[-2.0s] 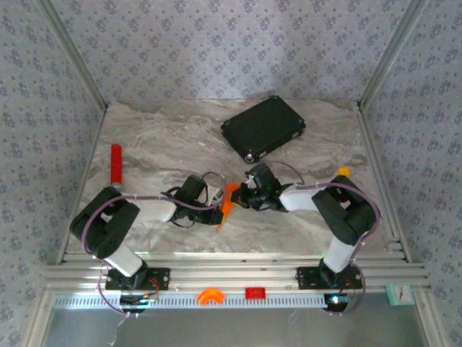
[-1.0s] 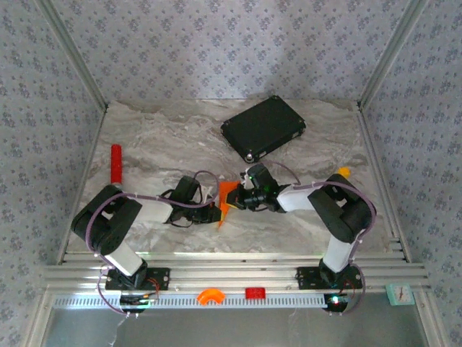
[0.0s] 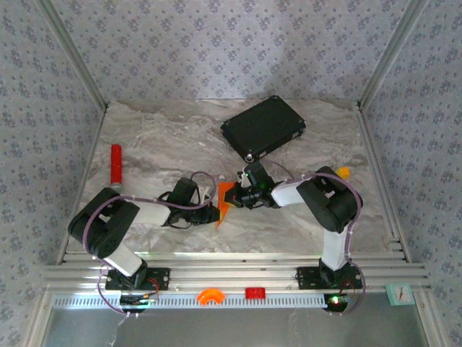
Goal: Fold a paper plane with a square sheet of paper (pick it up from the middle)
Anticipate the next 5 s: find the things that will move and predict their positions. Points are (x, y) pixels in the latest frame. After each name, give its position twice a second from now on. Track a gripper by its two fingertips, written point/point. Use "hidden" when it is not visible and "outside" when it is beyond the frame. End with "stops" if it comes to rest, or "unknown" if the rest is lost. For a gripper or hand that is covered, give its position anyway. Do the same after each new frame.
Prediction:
robot's left gripper: (220, 218)/(222, 217) (218, 208)/(220, 208) (225, 212)/(226, 212) (223, 218)/(223, 218) (217, 230)/(217, 230) (213, 222)/(213, 222) (223, 208)/(223, 208) (221, 214)/(222, 213) stops
robot's right gripper: (224, 201)/(224, 201) (223, 201)/(223, 201) (223, 201)/(223, 201) (223, 202)/(223, 202) (222, 203)/(222, 203) (222, 203)/(222, 203) (221, 203)/(221, 203) (223, 202)/(223, 202) (225, 199)/(225, 200) (235, 187)/(235, 187) (229, 185)/(229, 185)

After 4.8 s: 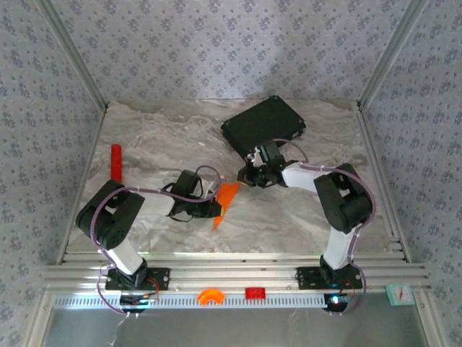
robot's left gripper: (222, 214)/(222, 214) (220, 215)/(220, 215) (228, 211)/(228, 211) (219, 224)/(219, 224) (212, 229)/(212, 229) (209, 203)/(213, 201) (216, 204)/(220, 202) (221, 199)/(221, 199) (215, 200)/(216, 200) (212, 204)/(218, 205) (212, 208)/(220, 209)
robot's right gripper: (237, 180)/(238, 180) (227, 197)/(227, 197) (227, 196)/(227, 197) (226, 198)/(227, 198) (225, 199)/(225, 199) (234, 198)/(239, 199) (233, 206)/(238, 208) (232, 196)/(242, 201) (226, 198)/(231, 201) stops

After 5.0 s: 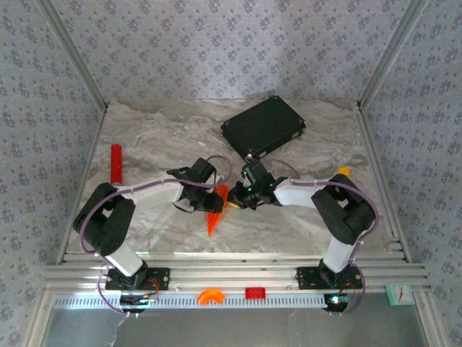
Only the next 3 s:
orange paper plane: (217, 205) (217, 206) (215, 205) (213, 204) (212, 204) (209, 204) (208, 203)
robot's left gripper: (212, 208)/(220, 209) (213, 211)/(217, 211) (208, 205)/(210, 205) (206, 206)/(210, 206) (204, 206)/(212, 207) (202, 207)/(214, 207) (171, 182)/(193, 179)
robot's right gripper: (228, 201)/(229, 202) (228, 201)/(230, 202) (244, 197)/(250, 200) (252, 203)/(258, 207) (252, 203)/(259, 207) (258, 198)/(267, 203) (309, 168)/(332, 175)

